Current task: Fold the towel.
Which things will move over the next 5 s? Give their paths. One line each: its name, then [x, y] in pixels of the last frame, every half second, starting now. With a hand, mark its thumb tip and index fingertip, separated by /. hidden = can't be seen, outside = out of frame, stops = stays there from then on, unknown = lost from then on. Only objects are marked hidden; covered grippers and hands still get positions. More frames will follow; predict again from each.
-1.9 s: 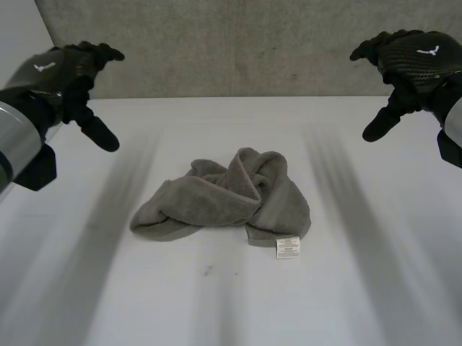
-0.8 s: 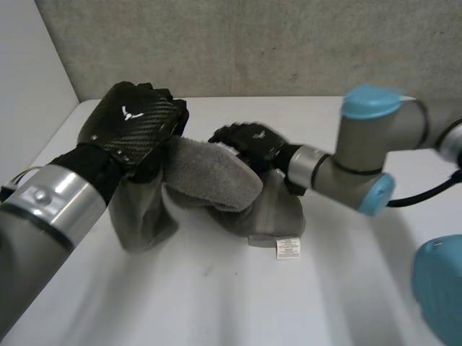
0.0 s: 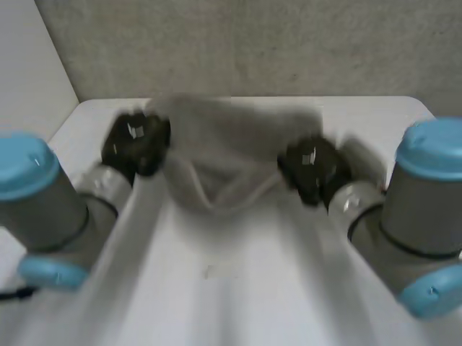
gray towel: [242, 153] [242, 226] [242, 226] [238, 179] [233, 117] [232, 146] [232, 185] stops
left hand: [150, 172]/[165, 148] [148, 217]/[173, 167] [162, 241]/[180, 220] [142, 138]/[158, 117] [120, 113]/[132, 95] [121, 186]/[136, 153] [135, 209]/[158, 164] [140, 213]/[174, 184] [147, 216]/[173, 195] [140, 207]/[161, 188] [136, 223]/[157, 203]
right hand: [307, 200]/[287, 180] [336, 200]/[304, 146] [341, 244]/[302, 201] [349, 131]/[329, 104] [349, 117]/[336, 94] [349, 191]/[334, 168] [357, 225]/[342, 205] [357, 229]/[342, 208] [353, 233]/[338, 213] stops

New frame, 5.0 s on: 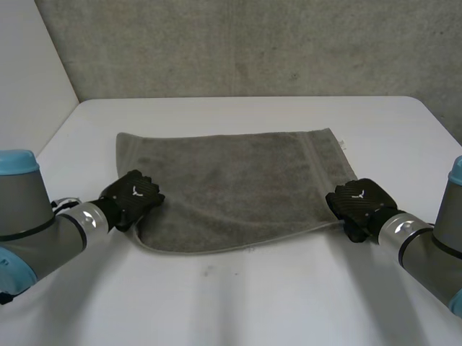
gray towel: [232, 187] [243, 210] [246, 212] [243, 198] [243, 200] [243, 200] [283, 204] [262, 209] [246, 210] [248, 208] [228, 212]
left hand: [136, 223]/[157, 203] [99, 231]/[120, 208] [94, 208]/[112, 186] [127, 173]/[144, 134] [116, 165]/[138, 102] [107, 184]/[124, 117] [106, 192]/[122, 126] [107, 194]/[123, 128] [143, 194]/[165, 125] [180, 212]/[201, 147] [156, 217]/[173, 148]
right hand: [352, 236]/[337, 215] [381, 233]/[358, 211] [377, 204]/[355, 182] [344, 160]/[329, 129] [363, 193]/[343, 139] [381, 222]/[366, 182] [438, 212]/[425, 186] [288, 221]/[267, 195] [250, 217]/[225, 169] [309, 215]/[292, 174] [245, 245]/[222, 214]

